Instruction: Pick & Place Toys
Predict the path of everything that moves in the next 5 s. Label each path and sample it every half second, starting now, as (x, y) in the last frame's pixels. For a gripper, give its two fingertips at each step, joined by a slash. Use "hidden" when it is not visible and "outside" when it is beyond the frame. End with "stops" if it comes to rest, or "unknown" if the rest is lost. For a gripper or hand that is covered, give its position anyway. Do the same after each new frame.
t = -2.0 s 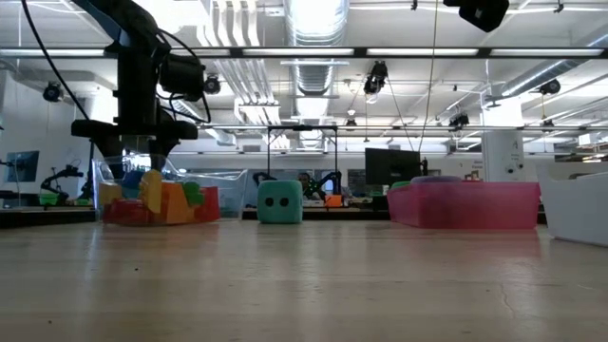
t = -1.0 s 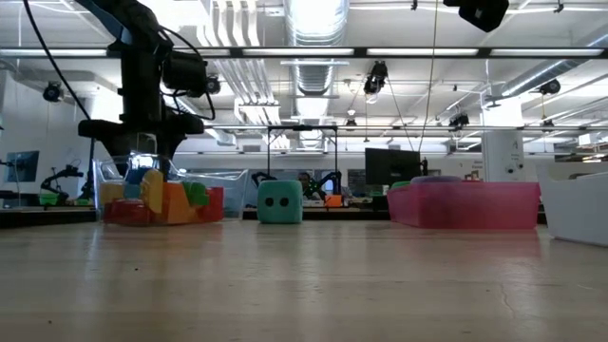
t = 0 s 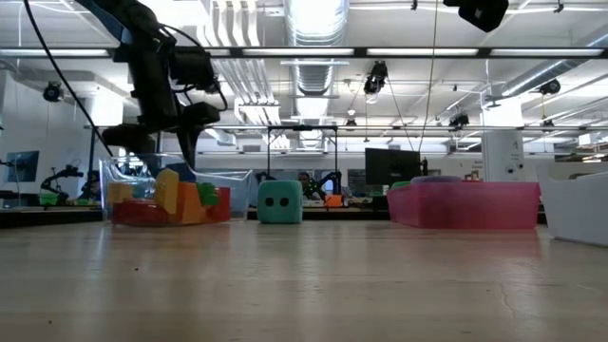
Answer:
robot's left gripper: (159, 178)/(189, 171) (160, 179)/(192, 171) (155, 180)/(196, 170) (163, 179)/(199, 168) (197, 151)/(226, 135) (226, 132)/(248, 119) (269, 142)/(283, 137) (275, 160)/(278, 173) (279, 167)/(282, 179) (278, 180)/(279, 196) (282, 181)/(284, 191)

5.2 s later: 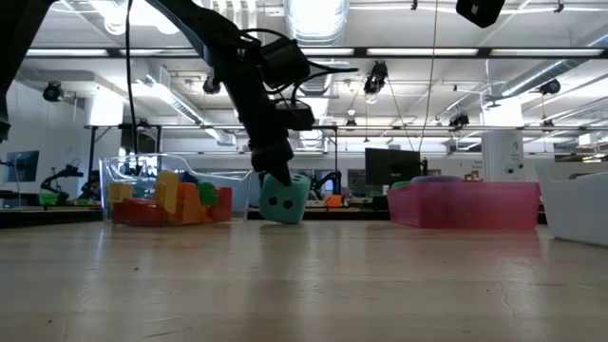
teal plush die: (284, 198) (281, 199) (275, 201) (271, 201) (271, 201) (270, 201) (269, 201) (268, 201) (267, 201) (276, 199) (291, 183)
robot's left gripper: (287, 176)/(289, 185) (282, 178)/(285, 189) (281, 177)/(287, 193) (280, 181)/(280, 183) (295, 130)/(302, 131) (277, 158)/(283, 177) (282, 172)/(288, 191) (269, 182)/(274, 203) (266, 191)/(269, 201) (273, 187)/(277, 194) (292, 163)/(297, 164)

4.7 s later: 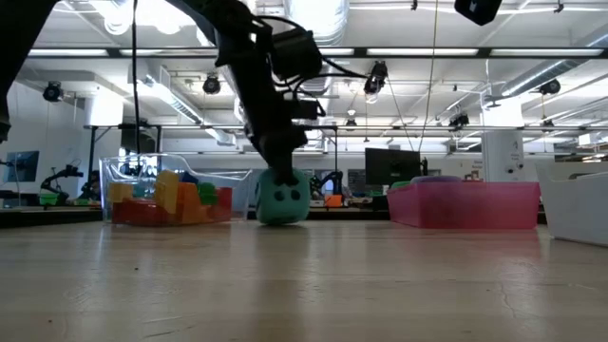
teal plush die: (282, 197) (297, 174) (306, 134) (314, 95) (327, 68) (340, 41) (352, 14) (340, 0) (328, 0) stops
robot's left gripper: (284, 178)/(288, 183) (295, 152)/(299, 151) (303, 103)/(306, 100) (303, 71)/(303, 70) (304, 66)/(304, 66) (319, 38)/(319, 38) (329, 1)/(329, 1) outside outside outside outside
robot's right gripper: outside outside outside outside/(399, 15) outside/(399, 21) outside/(390, 31) outside/(370, 13) outside/(351, 7) outside outside outside

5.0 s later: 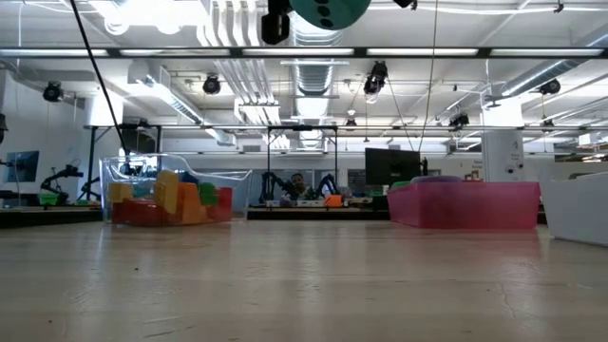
teal plush die: (330, 0) (336, 0) (360, 33) (388, 68) (430, 103) (472, 132) (485, 154) (481, 167) (461, 164) (447, 169) (445, 179)
pink plastic bin: (464, 205) (464, 205) (464, 205) (464, 205) (464, 205) (464, 205) (463, 205) (456, 205) (440, 205) (426, 205) (422, 205)
robot's left gripper: outside (328, 10)/outside (310, 2)/outside (282, 4)/outside (270, 6)/outside (265, 9)/outside stops
robot's right gripper: outside outside (382, 11)/(382, 16) (409, 53)/(410, 55) (446, 82)/(447, 83) (489, 111)/(489, 111) (496, 133)/(496, 133) (495, 151)/(495, 151) (474, 149)/(474, 149) (463, 151)/(463, 151) (466, 170)/(467, 170)

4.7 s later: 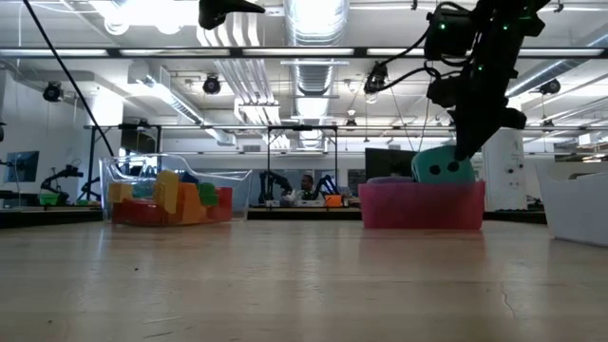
teal plush die: (444, 174) (446, 183) (448, 191) (450, 196) stops
robot's left gripper: (264, 11)/outside (264, 13)/outside (264, 13)/outside (264, 13)/outside (261, 13)/outside (248, 2)/(249, 1) outside (198, 35)/(198, 35) (191, 37)/(191, 37) (172, 54)/(172, 54) (172, 71)/(172, 71)
robot's right gripper: (461, 159)/(461, 159) (466, 172)/(466, 172) (463, 170)/(472, 174) (459, 161)/(475, 167) (438, 116)/(448, 124) (446, 89)/(447, 90) (433, 28)/(433, 29) (466, 10)/(465, 11) outside outside outside

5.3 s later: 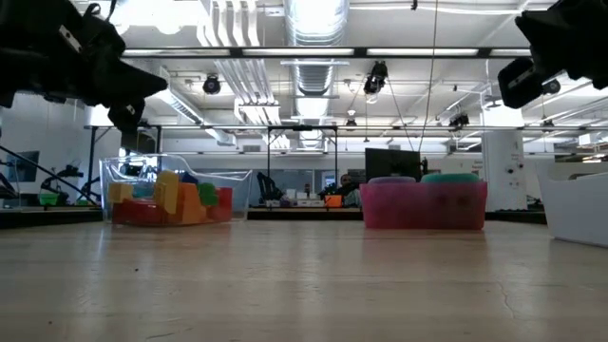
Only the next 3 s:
robot's left gripper: (167, 85)/(167, 85) (161, 107)/(161, 106) (157, 125)/(157, 124) (153, 138)/(153, 137) stops

